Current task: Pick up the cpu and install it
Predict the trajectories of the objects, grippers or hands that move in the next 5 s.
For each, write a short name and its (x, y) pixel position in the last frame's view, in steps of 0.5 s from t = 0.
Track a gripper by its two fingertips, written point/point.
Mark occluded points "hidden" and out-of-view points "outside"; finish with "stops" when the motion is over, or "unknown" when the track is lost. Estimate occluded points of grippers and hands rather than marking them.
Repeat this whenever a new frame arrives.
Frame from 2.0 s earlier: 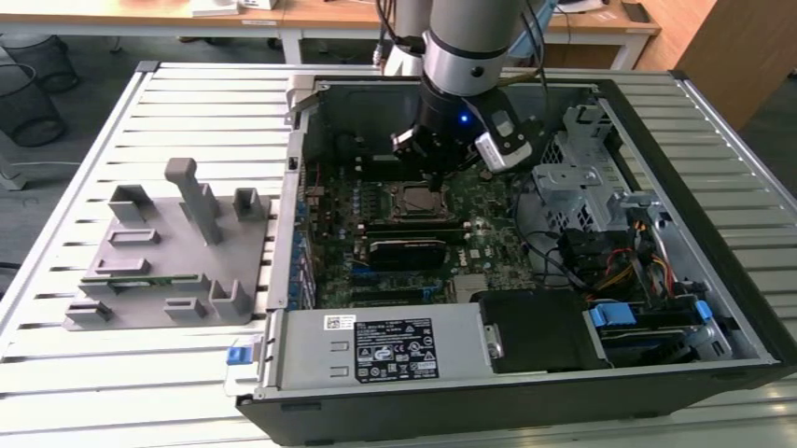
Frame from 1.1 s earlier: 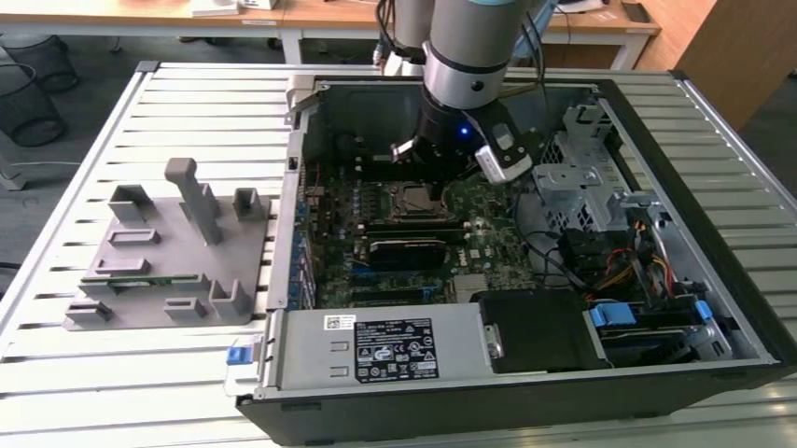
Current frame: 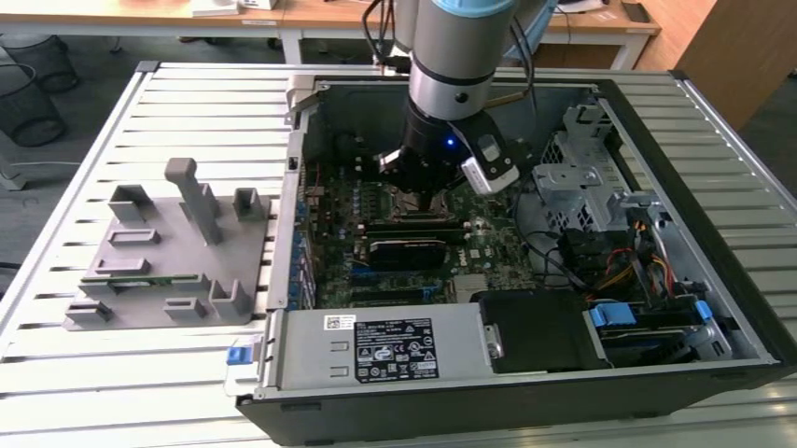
gripper: (422, 208)/(422, 208) (414, 210)/(414, 210) (410, 215)/(409, 215) (409, 218)/(408, 218) (408, 216)/(408, 216) (408, 220)/(407, 220) (404, 221)/(404, 221) stops

